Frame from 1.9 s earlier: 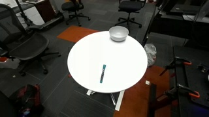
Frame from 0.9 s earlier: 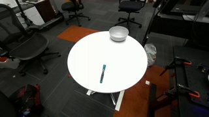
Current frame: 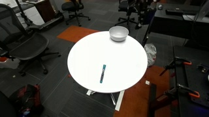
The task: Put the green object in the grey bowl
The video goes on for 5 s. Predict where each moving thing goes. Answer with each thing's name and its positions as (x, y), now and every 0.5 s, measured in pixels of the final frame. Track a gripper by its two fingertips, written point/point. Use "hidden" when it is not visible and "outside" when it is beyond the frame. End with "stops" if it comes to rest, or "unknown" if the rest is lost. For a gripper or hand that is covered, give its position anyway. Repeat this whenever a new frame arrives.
gripper: (128, 16)/(136, 28) (115, 28)/(127, 39) (108, 41)/(122, 50) (101, 54)/(116, 62) (97, 63)/(111, 70) (97, 65)/(111, 70) (99, 62)/(112, 66) (100, 64)/(112, 68) (100, 66)/(112, 70) (103, 69)/(107, 71) (103, 70)/(105, 71)

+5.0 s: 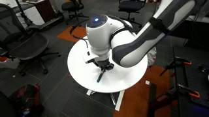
green marker pen: (102, 74) (98, 62) (100, 45) (103, 28) (110, 21) (116, 21) (118, 27) (119, 32) (118, 35) stops
gripper: (103, 70)/(105, 71) (100, 59)/(102, 60) (100, 41)/(102, 43) (107, 26)/(108, 28) (114, 19)/(114, 21) (119, 21)/(119, 23) (121, 27)/(121, 29) (122, 29)/(121, 31) (123, 26)/(120, 32) (123, 21)/(120, 29) (127, 15)/(124, 24)

